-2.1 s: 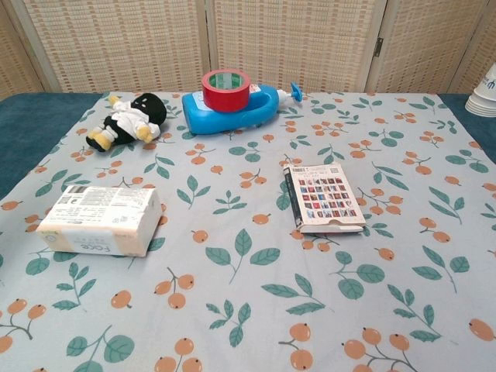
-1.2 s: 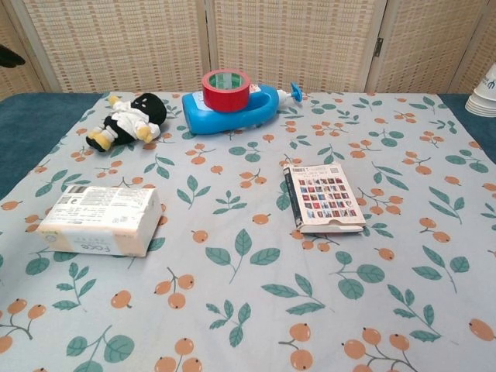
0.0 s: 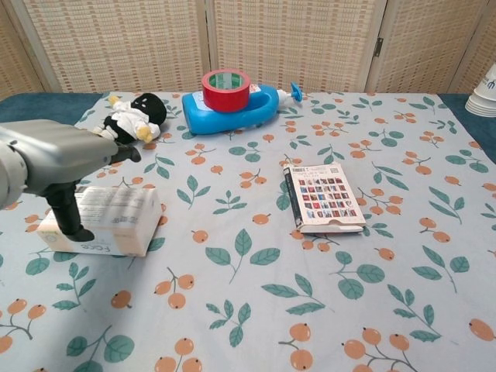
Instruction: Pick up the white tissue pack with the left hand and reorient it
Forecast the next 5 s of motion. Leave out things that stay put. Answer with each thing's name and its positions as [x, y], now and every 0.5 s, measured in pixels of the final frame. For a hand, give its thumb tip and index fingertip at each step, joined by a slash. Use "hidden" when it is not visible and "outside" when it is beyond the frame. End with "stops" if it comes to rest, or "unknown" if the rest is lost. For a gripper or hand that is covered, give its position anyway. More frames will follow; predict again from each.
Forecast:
white tissue pack: [101, 221] [101, 221] [101, 221] [118, 202] [146, 170] [193, 138] [176, 145] [166, 158] [169, 169] [170, 174] [171, 174]
left robot hand: [91, 236]/[137, 158] [114, 247]/[155, 172] [122, 249]/[161, 177] [138, 230]/[172, 161] [161, 199]/[187, 133] [209, 151]/[194, 85] [187, 145]/[161, 92] [177, 158]/[148, 109] [177, 170]/[150, 121] [177, 179]/[152, 121] [169, 172]/[146, 105]

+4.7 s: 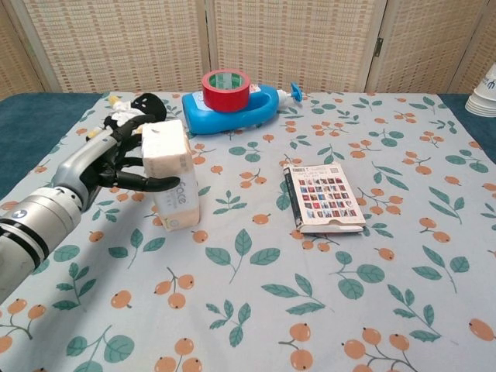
white tissue pack: [171, 174] [171, 174] [171, 174] [171, 174] [171, 174] [171, 174] [171, 174] [171, 174] [171, 174] [171, 172] [175, 166]
left robot hand: [177, 181]/[153, 118] [163, 166]/[142, 96] [152, 151]/[137, 73] [154, 144]/[160, 52] [157, 155]/[190, 74] [160, 161]/[189, 88] [158, 169]/[179, 100] [159, 177]/[181, 111] [162, 179]/[182, 113] [161, 175]/[180, 114] [165, 167]/[179, 110]

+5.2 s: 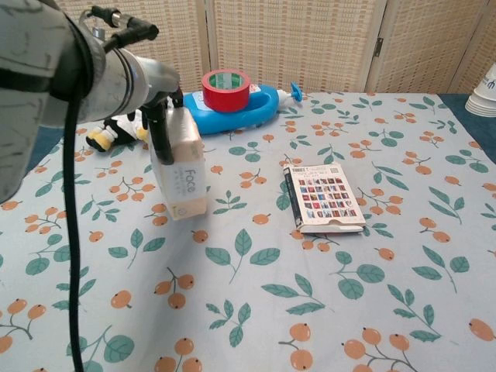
white tissue pack: [177, 163] [211, 94] [187, 84] [178, 135] [174, 151] [172, 168] [172, 176] [168, 186] [166, 191] stops
left robot hand: [168, 163]/[179, 107] [196, 102]/[177, 49] [167, 103]/[137, 59] [159, 155]/[133, 110] [155, 171]/[130, 126] [153, 188]/[130, 139] [152, 197]/[130, 147] [154, 206]/[133, 147] [150, 194]/[130, 125] [105, 109]/[100, 35] [21, 73]/[0, 0]

